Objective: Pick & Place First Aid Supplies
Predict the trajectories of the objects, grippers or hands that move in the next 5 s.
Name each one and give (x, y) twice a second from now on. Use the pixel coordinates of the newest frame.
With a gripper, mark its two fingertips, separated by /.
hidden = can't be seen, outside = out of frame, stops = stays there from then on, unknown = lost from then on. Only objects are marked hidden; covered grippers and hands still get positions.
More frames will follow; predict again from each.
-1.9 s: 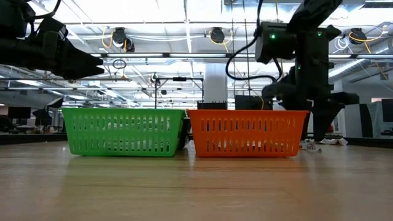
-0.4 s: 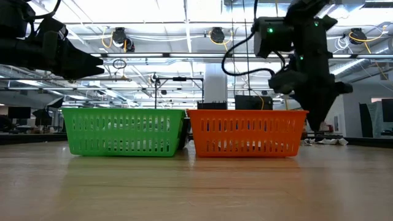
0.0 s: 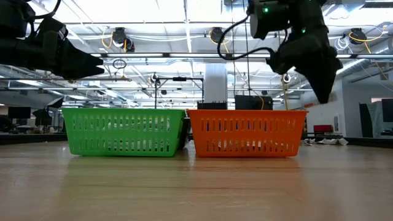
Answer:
white tube with orange cap: (321, 100) (322, 88) (279, 76) (250, 79) (244, 93) hidden hidden hidden hidden hidden hidden
robot's right gripper: (320, 101)/(320, 101) (324, 86)/(324, 86) (283, 82)/(283, 82) (253, 72)/(253, 72) (251, 110)/(251, 110) (249, 122)/(249, 122) (249, 114)/(246, 117) (238, 81)/(237, 88) (245, 98)/(252, 102) (277, 105)/(286, 106) (292, 106)/(302, 105)

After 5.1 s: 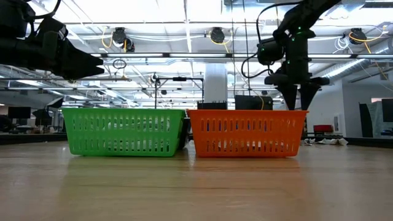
white first aid packet: hidden hidden hidden (298, 140) (289, 124) (279, 107) (272, 103) (261, 99) (244, 96) hidden hidden
robot's right gripper: (292, 106)/(303, 105) (293, 123)/(305, 122) (295, 138)/(307, 136) (299, 136)/(299, 136) (291, 114)/(291, 114) (278, 103)/(278, 103) (268, 99)/(268, 99) (263, 94)/(263, 94) (246, 93)/(246, 93) (236, 96)/(236, 96) (231, 131)/(231, 131)

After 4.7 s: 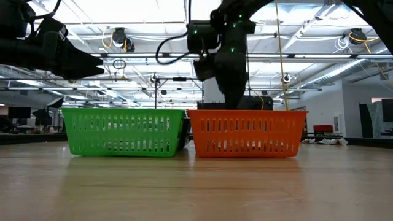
white wrapped bandage: (336, 142) (336, 142) (336, 142) (336, 142) (336, 142) (336, 142) (336, 142) (336, 142) (336, 142) (333, 138) (319, 118)
robot's right gripper: (232, 110)/(232, 110) (231, 141)/(231, 141) (230, 137)/(232, 138) (222, 103)/(225, 106) (227, 95)/(233, 99) (285, 106)/(295, 104) (324, 112)/(337, 110) (326, 123)/(339, 120) (329, 135)/(342, 132) (336, 135)/(336, 135) (324, 114)/(324, 114)

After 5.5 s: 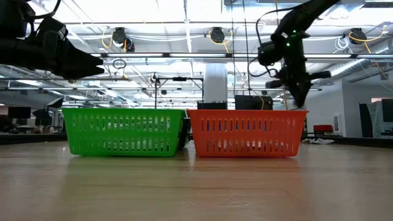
white wrapped bandage: (298, 107) (264, 103) (244, 95) (234, 99) hidden hidden hidden hidden hidden hidden hidden
robot's right gripper: (304, 100)/(304, 100) (267, 101)/(267, 101) (245, 94)/(245, 94) (239, 111)/(239, 111) (241, 136)/(241, 136) (233, 127)/(237, 127) (239, 95)/(242, 98) (248, 96)/(253, 97) (267, 102)/(276, 102) (292, 103)/(303, 102) (300, 114)/(312, 113)

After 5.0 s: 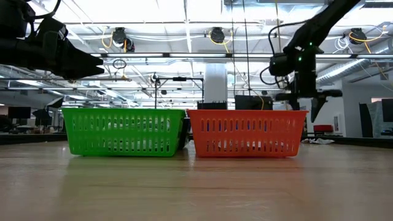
white wrapped bandage: (311, 141) (311, 141) (309, 140) (307, 138) hidden (278, 106) (253, 98) (246, 91) hidden hidden hidden
robot's right gripper: (300, 114)/(312, 113) (305, 131)/(316, 130) (305, 134)/(311, 133) (305, 129)/(306, 129) (301, 110)/(301, 110) (278, 102)/(278, 102) (253, 97)/(253, 97) (248, 87)/(248, 87) (238, 112)/(238, 112) (224, 127)/(224, 127) (223, 125)/(225, 126)

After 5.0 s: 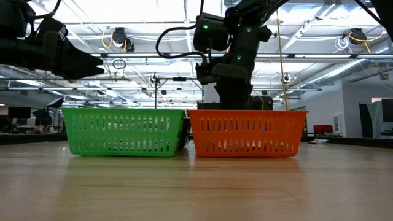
small white packet: (319, 141) (319, 141) (319, 141) (319, 141) (319, 141) (319, 141) (319, 141) (316, 141) (309, 130) (292, 109) (273, 97)
robot's right gripper: (222, 125)/(225, 126) (248, 102)/(250, 104) (263, 96)/(266, 98) (272, 103)/(281, 101) (291, 111)/(302, 110) (317, 121)/(330, 119) (312, 131)/(324, 131) (315, 135)/(320, 135) (311, 127)/(311, 127) (297, 103)/(297, 103) (276, 93)/(276, 93)

